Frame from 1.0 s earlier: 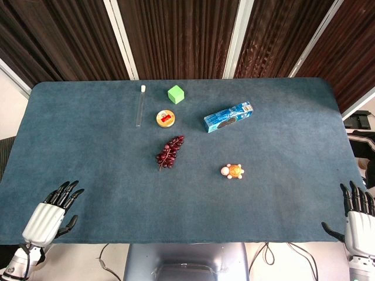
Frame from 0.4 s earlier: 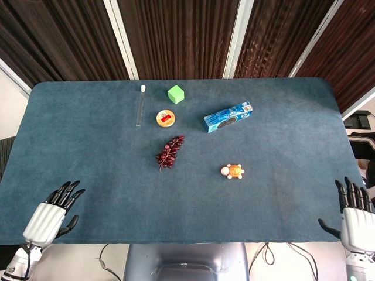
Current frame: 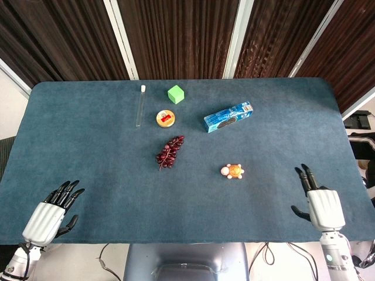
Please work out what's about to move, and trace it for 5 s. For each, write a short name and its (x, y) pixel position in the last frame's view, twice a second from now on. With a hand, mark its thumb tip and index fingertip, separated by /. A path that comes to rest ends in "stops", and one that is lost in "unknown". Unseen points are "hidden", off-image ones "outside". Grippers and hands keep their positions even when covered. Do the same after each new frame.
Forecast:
right robot hand: (292, 206)/(296, 167) (258, 180)/(256, 163) (244, 175)/(242, 160) (239, 177)/(237, 163) (237, 176)/(236, 165) (237, 176)/(237, 167) (242, 180)/(239, 160) (243, 183)/(240, 153) (236, 181)/(235, 163) (234, 179)/(234, 168) (234, 178)/(232, 167)

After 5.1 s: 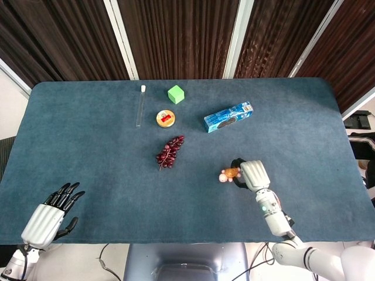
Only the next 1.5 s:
right robot hand: (234, 178)/(232, 167) (249, 190)/(248, 153) (287, 206)/(297, 167) (319, 221)/(339, 183)

